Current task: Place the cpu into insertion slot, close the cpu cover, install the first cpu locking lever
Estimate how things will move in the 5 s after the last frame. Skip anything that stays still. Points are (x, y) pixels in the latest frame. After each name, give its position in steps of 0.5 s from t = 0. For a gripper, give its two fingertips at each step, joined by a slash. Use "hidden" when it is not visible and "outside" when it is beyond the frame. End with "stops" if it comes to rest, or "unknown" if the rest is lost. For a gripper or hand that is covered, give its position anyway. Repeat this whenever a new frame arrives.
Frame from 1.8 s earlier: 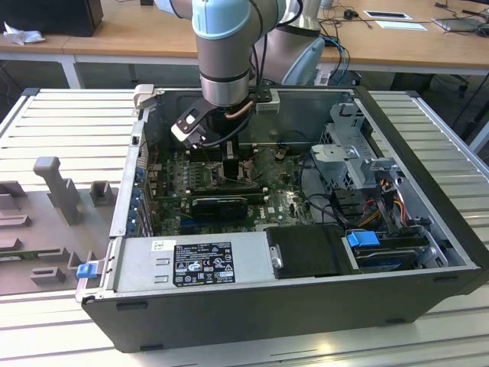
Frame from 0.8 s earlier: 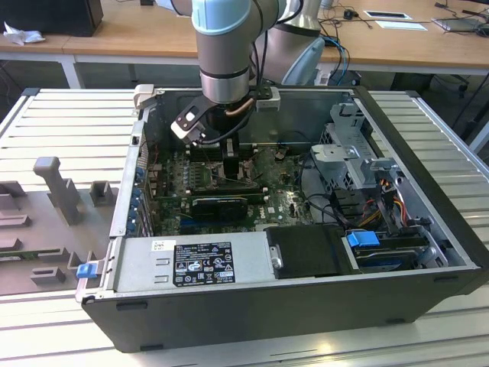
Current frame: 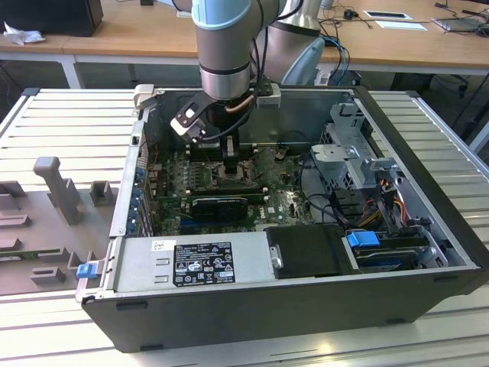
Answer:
gripper: (232, 175)/(231, 167) (231, 171)/(231, 170) (231, 170)/(231, 170) (231, 170)/(231, 169) (232, 170)/(232, 170) (232, 167)/(232, 167) stops

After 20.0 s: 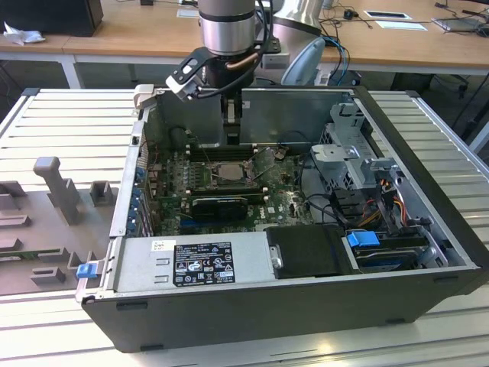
gripper: (234, 145)/(234, 144) (235, 144)/(235, 144) (238, 145)/(238, 144) (241, 145)/(241, 144) (241, 145)/(241, 144) (242, 145)/(242, 144) (243, 145)/(243, 144) (244, 145)/(244, 144) (244, 145)/(244, 144) stops

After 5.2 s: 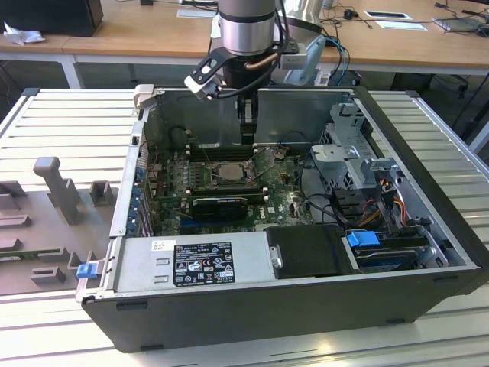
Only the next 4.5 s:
gripper: (248, 145)/(248, 144) (251, 145)/(251, 145) (257, 148)/(257, 148) (261, 148)/(261, 148) (265, 149)/(265, 149) (275, 150)/(275, 150) (283, 153)/(283, 153) (283, 157)/(283, 157) (278, 157)/(278, 157) (277, 157)/(277, 157)

